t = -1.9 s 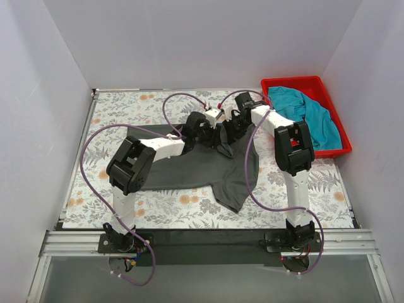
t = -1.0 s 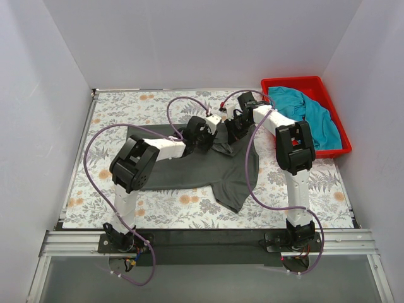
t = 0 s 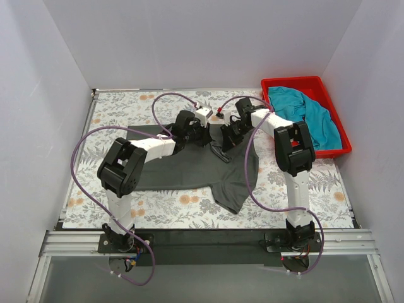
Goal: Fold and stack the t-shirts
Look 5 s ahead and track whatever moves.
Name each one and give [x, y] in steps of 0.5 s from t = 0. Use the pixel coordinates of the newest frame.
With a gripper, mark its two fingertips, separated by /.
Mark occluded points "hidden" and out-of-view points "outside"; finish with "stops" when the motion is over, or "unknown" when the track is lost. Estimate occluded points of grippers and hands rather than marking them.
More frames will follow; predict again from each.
dark grey t-shirt: [194, 161] [194, 161] [194, 161] [194, 161] [194, 161] [194, 161] [194, 161] [194, 161] [193, 159] [190, 153] [187, 148]
robot's left gripper: [210, 138]/[212, 139] [182, 131]/[184, 131] [136, 150]/[144, 151] [128, 169]/[134, 171] [126, 170]/[133, 173] [123, 173]/[127, 180] [126, 183]/[126, 188] [127, 189]/[127, 192] [124, 182]/[124, 183] [121, 165]/[121, 167] [126, 155]/[127, 156]
robot's right gripper: [223, 151]/[224, 151] [222, 155]/[224, 154] [237, 162]/[242, 156] [246, 198]/[249, 191] [246, 197]/[247, 193] [246, 195]/[246, 195] [245, 195]/[245, 195] [246, 195]/[246, 195] [245, 183]/[245, 183] [244, 162]/[244, 162] [243, 151]/[243, 151]

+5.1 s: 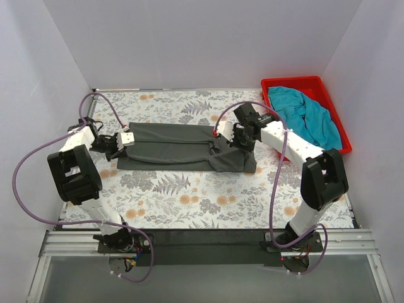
robot's left gripper: [127, 155]/[127, 156] [126, 151]/[126, 152] [128, 151]/[128, 152] [122, 143]/[126, 147] [119, 157]/[126, 157] [120, 162]/[128, 161] [117, 163]/[125, 161] [117, 164]/[123, 163] [122, 166]/[123, 166] [118, 167]/[122, 166] [124, 147]/[129, 148]
robot's right gripper: [242, 150]/[242, 150] [242, 146]/[242, 146] [242, 147]/[242, 147] [246, 139]/[249, 134] [250, 165]/[253, 162] [250, 167]/[253, 164] [253, 169]/[253, 169] [254, 168]/[254, 168] [257, 168]/[257, 168] [258, 174]/[261, 171] [252, 155]/[255, 152]

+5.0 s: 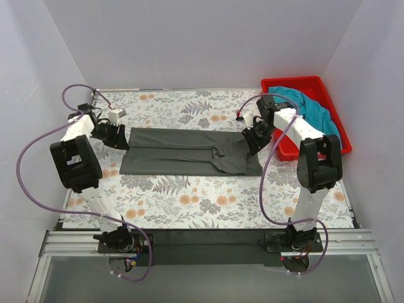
robot's left gripper: [124, 147]/[129, 148] [133, 147]/[137, 150] [132, 150]/[136, 154] [132, 153]/[135, 156] [130, 154]/[132, 157] [128, 154]/[129, 156] [128, 154]/[128, 154] [128, 150]/[129, 151] [141, 134]/[145, 139] [214, 165]/[216, 173] [222, 165]/[224, 174]
robot's right gripper: [252, 155]/[255, 152] [247, 154]/[252, 150] [246, 155]/[250, 151] [248, 153]/[248, 153] [248, 153]/[248, 153] [248, 153]/[248, 153] [249, 153]/[249, 153] [250, 152]/[250, 152] [248, 151]/[251, 148] [247, 170]/[250, 169] [244, 172]/[248, 172]

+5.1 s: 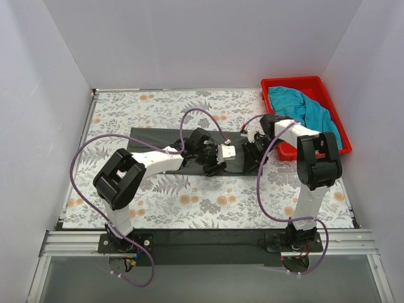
robot's left gripper: [223, 165]/[224, 174] [225, 168]/[225, 171] [222, 161]/[222, 162] [220, 142]/[220, 144] [209, 133]/[212, 138] [229, 150]/[229, 161] [226, 156]/[226, 160] [221, 146]/[221, 148] [211, 134]/[213, 139] [169, 134]/[172, 136] [153, 155]/[156, 158]
robot's right gripper: [244, 173]/[248, 172] [245, 173]/[245, 173] [240, 163]/[240, 163] [240, 151]/[241, 151] [239, 141]/[240, 142] [251, 147]/[251, 147] [252, 163]/[252, 163] [253, 165]/[253, 165] [256, 164]/[256, 164] [244, 156]/[244, 156] [243, 158]/[243, 158]

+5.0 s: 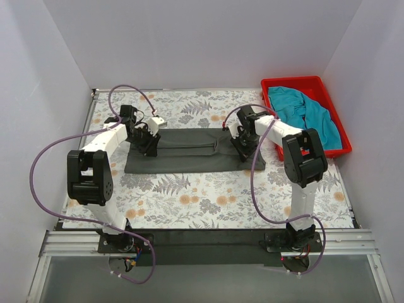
dark grey t-shirt: [193, 150] [193, 139] [193, 140] [193, 149] [192, 159] [192, 156] [192, 149] [192, 148] [200, 156] [202, 158] [202, 148]
robot's left gripper: [154, 152]/[157, 155] [151, 156]/[154, 160] [153, 165]/[154, 169] [197, 204]/[197, 209] [189, 145]/[191, 147] [172, 141]/[175, 142] [172, 146]/[175, 147] [175, 156]/[178, 155] [189, 173]/[192, 173] [186, 139]/[189, 139] [185, 135]/[188, 134]
robot's right gripper: [243, 161]/[243, 161] [239, 120]/[239, 120] [245, 104]/[245, 104] [252, 133]/[252, 133] [233, 136]/[233, 136] [224, 134]/[224, 134] [213, 115]/[213, 115] [215, 106]/[215, 106] [216, 138]/[216, 138] [213, 139]/[213, 139] [214, 135]/[214, 135]

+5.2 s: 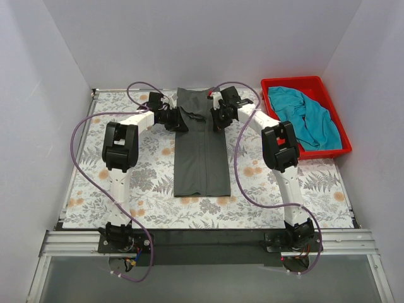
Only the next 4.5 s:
dark grey t-shirt: [201, 143] [202, 138] [202, 138] [202, 138] [202, 138] [202, 139] [201, 141] [200, 146] [200, 139] [199, 134]
robot's left gripper: [185, 131]/[188, 130] [181, 122]/[188, 121] [167, 99]/[181, 117] [182, 186]/[186, 199] [187, 185]/[190, 196] [189, 185]/[192, 193] [190, 190]/[190, 191] [189, 185]/[189, 187] [183, 151]/[184, 152] [183, 133]/[184, 134]
robot's right gripper: [215, 130]/[215, 130] [212, 120]/[218, 117] [226, 108]/[236, 84] [233, 190]/[231, 179] [226, 191]/[224, 183] [221, 187]/[220, 184] [218, 187]/[218, 187] [215, 187]/[215, 187] [211, 153]/[211, 153] [210, 136]/[210, 136]

